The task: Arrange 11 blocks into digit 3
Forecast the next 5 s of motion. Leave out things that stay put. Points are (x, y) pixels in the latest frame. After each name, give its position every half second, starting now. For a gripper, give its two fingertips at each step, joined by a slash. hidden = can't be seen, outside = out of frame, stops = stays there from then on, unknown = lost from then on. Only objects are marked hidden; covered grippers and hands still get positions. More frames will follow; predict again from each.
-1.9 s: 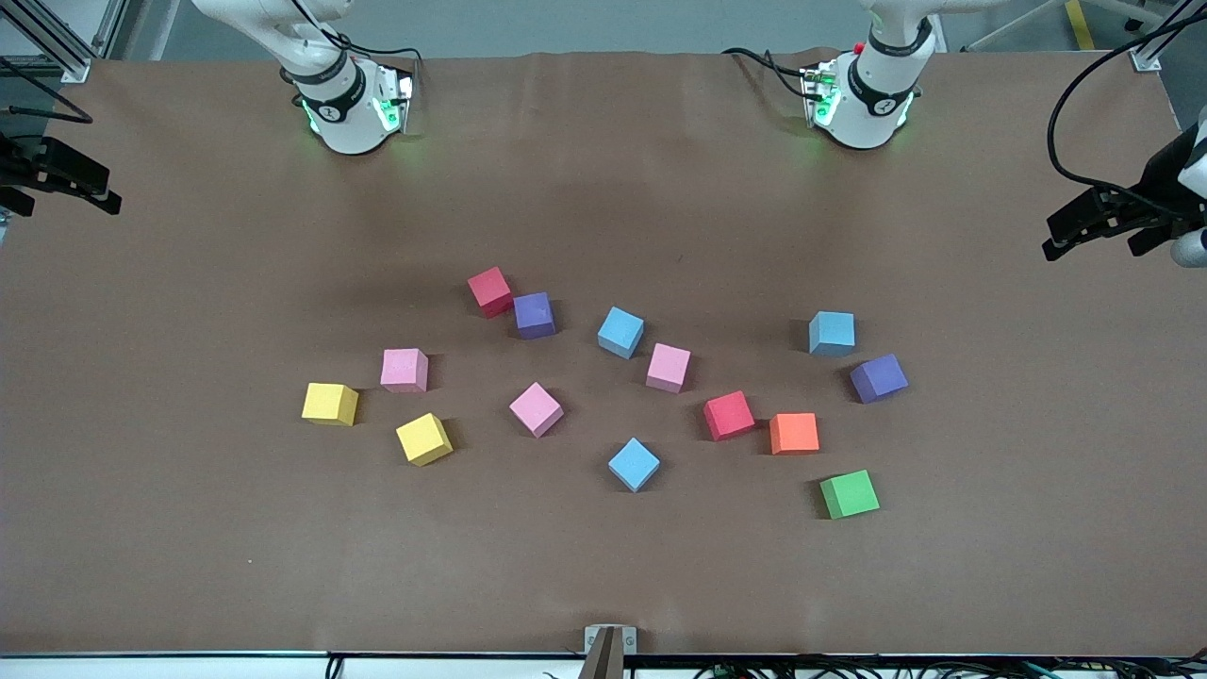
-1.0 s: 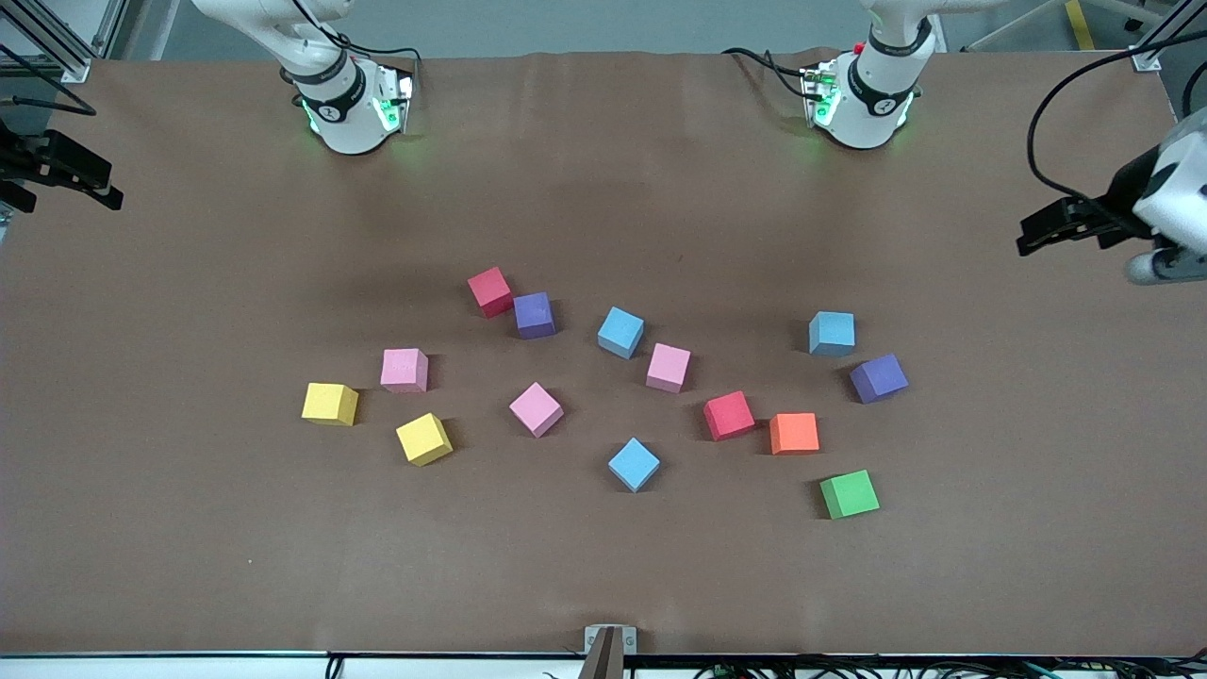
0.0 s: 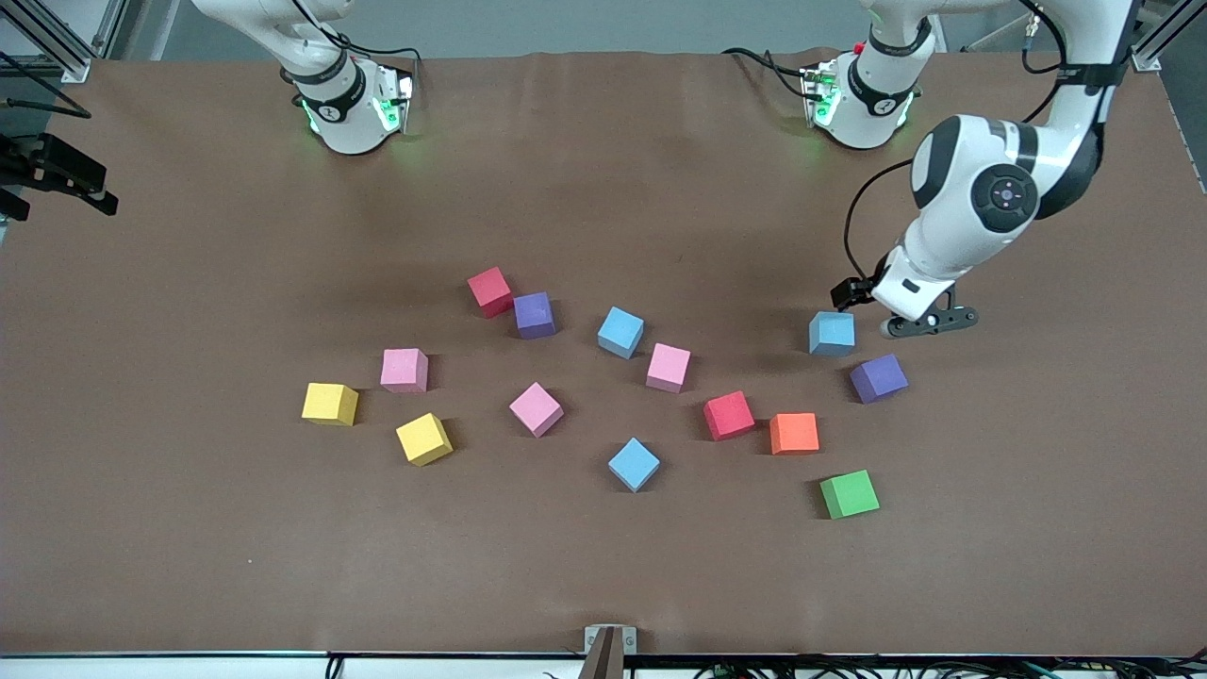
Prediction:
light blue cube: (832, 332) (831, 332) (830, 334) (825, 337) (770, 315) (674, 268) (609, 254) (599, 262) stops
robot's left gripper: (841, 308)/(893, 300) (825, 318)/(872, 311) (808, 328)/(853, 323) (813, 335)/(843, 334) (757, 314)/(786, 311) (658, 266)/(687, 262) (591, 251)/(619, 248) (580, 262)/(608, 261) (578, 260)/(607, 259) (572, 266)/(619, 263) (595, 310)/(646, 315)
robot's right gripper: (30, 214)/(113, 209) (48, 255)/(126, 252) (76, 296)/(150, 294) (92, 293)/(161, 303) (205, 298)/(265, 323) (320, 309)/(367, 341) (408, 288)/(440, 324) (457, 273)/(486, 308) (474, 276)/(502, 310) (478, 276)/(502, 306) (474, 283)/(486, 307)

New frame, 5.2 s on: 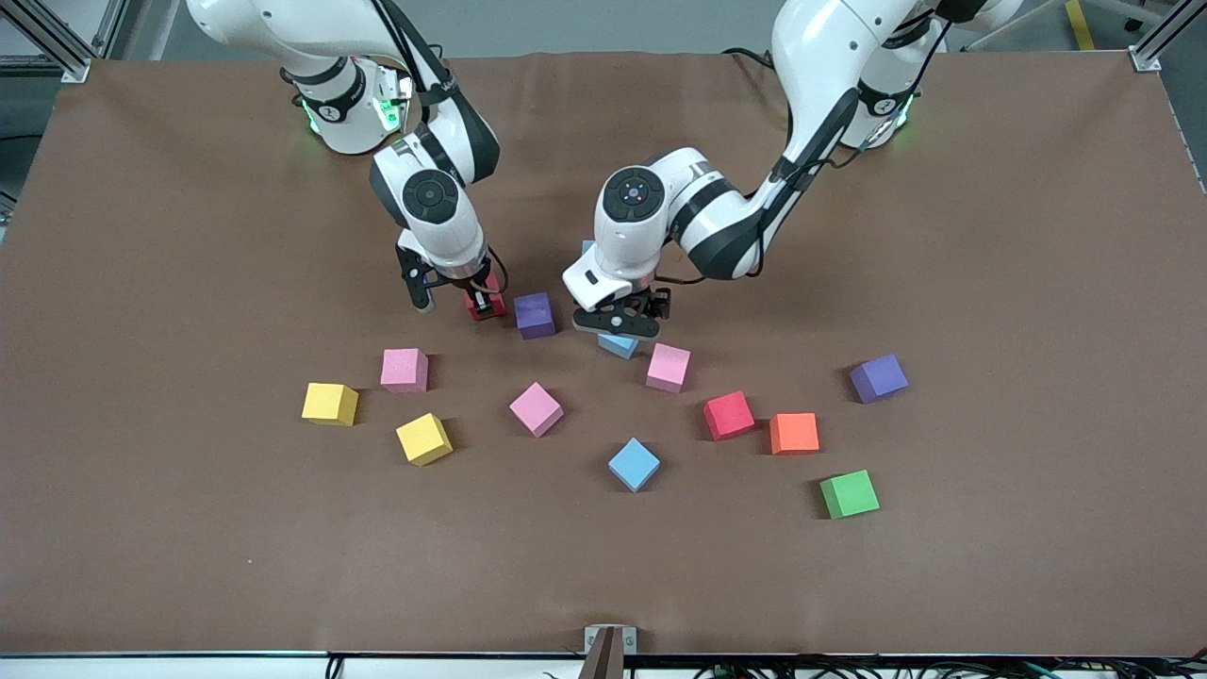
red cube: (485, 296) (492, 289) (518, 277) (534, 271) (544, 267) (551, 264) (559, 262) stops
light blue cube: (621, 332) (621, 332) (621, 332) (625, 328) (631, 323) (635, 306) (637, 289) (638, 276) (638, 269) stops
robot's left gripper: (595, 313)/(645, 321) (590, 325)/(637, 337) (594, 331)/(634, 342) (604, 342)/(634, 346) (626, 345)/(654, 335) (637, 315)/(651, 291) (643, 301)/(642, 274) (648, 286)/(644, 260) (648, 281)/(644, 255) (640, 279)/(637, 253) (638, 281)/(635, 252)
robot's right gripper: (476, 282)/(485, 308) (486, 275)/(489, 302) (512, 264)/(512, 291) (536, 253)/(536, 279) (544, 248)/(544, 274) (550, 245)/(551, 271) (559, 243)/(560, 269) stops

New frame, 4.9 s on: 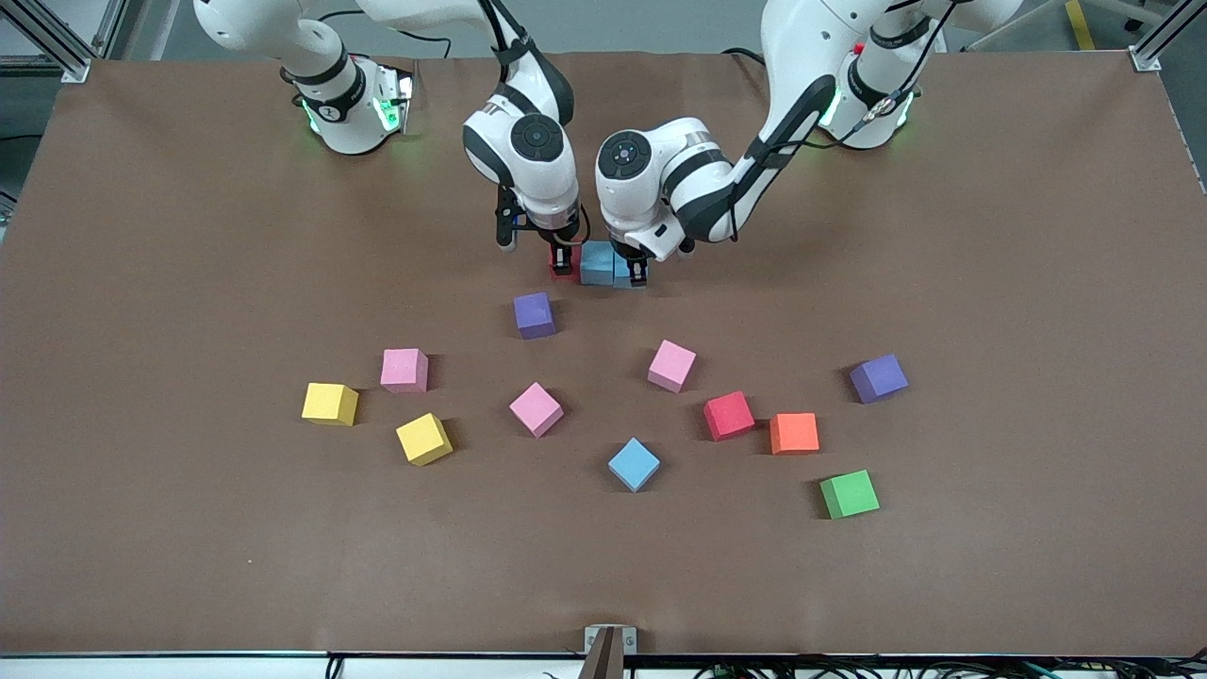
robot's left gripper: (638, 280)/(635, 254) (636, 291)/(631, 248) (643, 293)/(637, 249) (654, 326)/(657, 278) (671, 356)/(690, 312) (663, 380)/(686, 338) (664, 381)/(685, 339) (670, 389)/(688, 346) (668, 390)/(685, 351) (671, 388)/(681, 362) (677, 397)/(687, 371)

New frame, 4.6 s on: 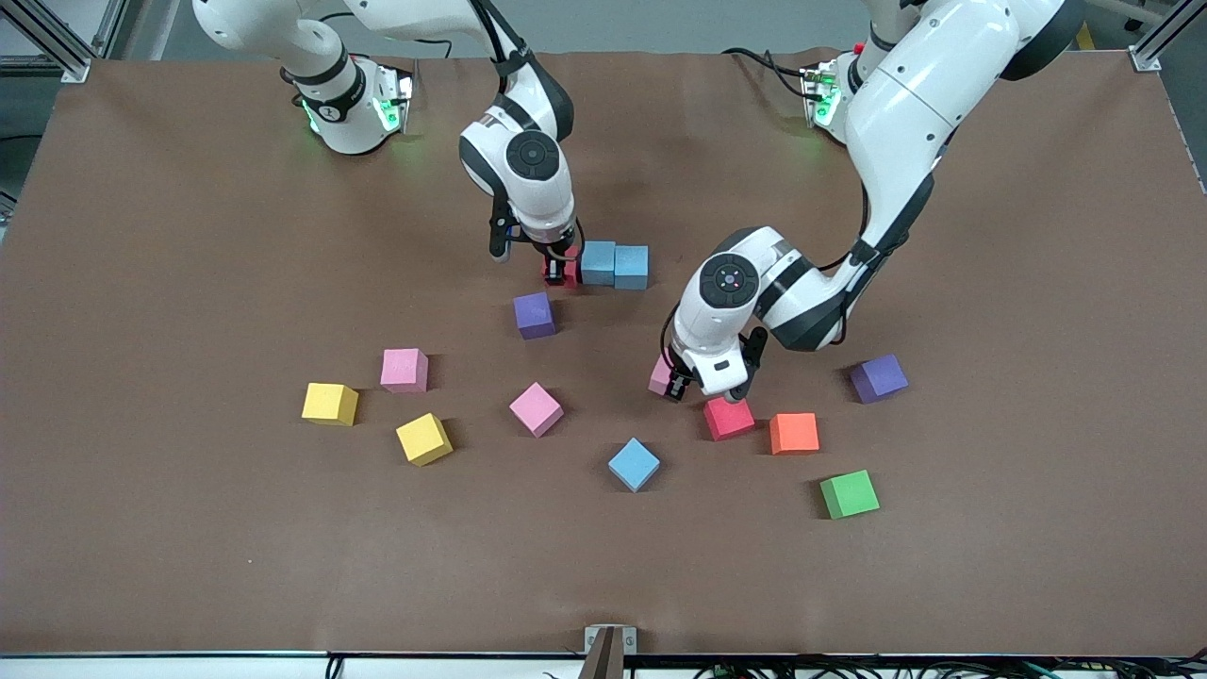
robot's left gripper: (673, 392)/(683, 366) (680, 398)/(690, 371) (688, 399)/(697, 372) (690, 400)/(700, 373) stops
robot's right gripper: (560, 252)/(559, 279) (567, 246)/(566, 272) (568, 245)/(567, 271) (566, 237)/(565, 279) (567, 230)/(567, 273) (539, 245)/(546, 290) (521, 292)/(532, 337) (527, 295)/(539, 338) (528, 309)/(539, 334) (523, 315)/(550, 325) (539, 305)/(568, 306)

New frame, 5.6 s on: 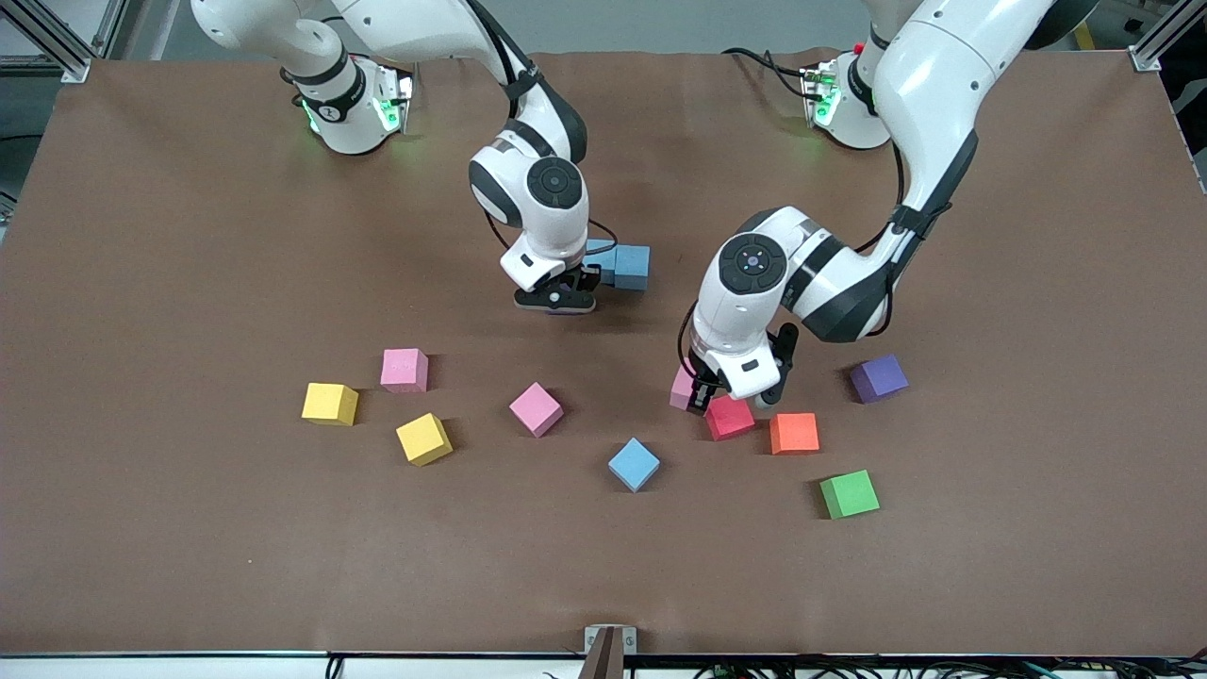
robot's right gripper: (545, 292)/(574, 294) (544, 291)/(573, 293) (545, 293)/(574, 295) (546, 292)/(575, 294) (547, 291)/(576, 293) (549, 291)/(575, 293) (549, 291)/(575, 293) (538, 287)/(585, 291) (515, 285)/(565, 293) (469, 318)/(517, 336) (502, 362)/(544, 391)

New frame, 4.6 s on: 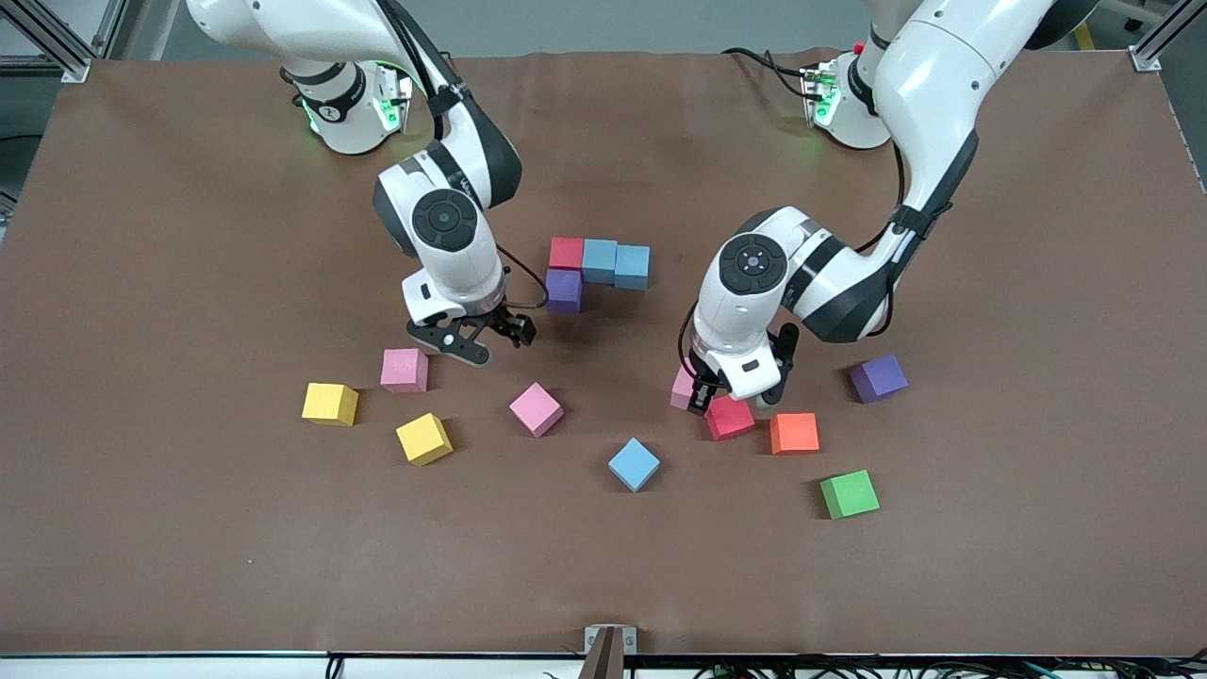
pink cube: (536, 409) (536, 409) (537, 411) (536, 410) (539, 405) (545, 388) (551, 361) (558, 334) (559, 330) stops
robot's right gripper: (469, 322)/(517, 342) (506, 367)/(547, 397) (508, 392)/(545, 425) (514, 392)/(544, 425) (526, 401)/(548, 417) (532, 386)/(560, 390) (544, 334)/(571, 334) (541, 329)/(568, 329) stops

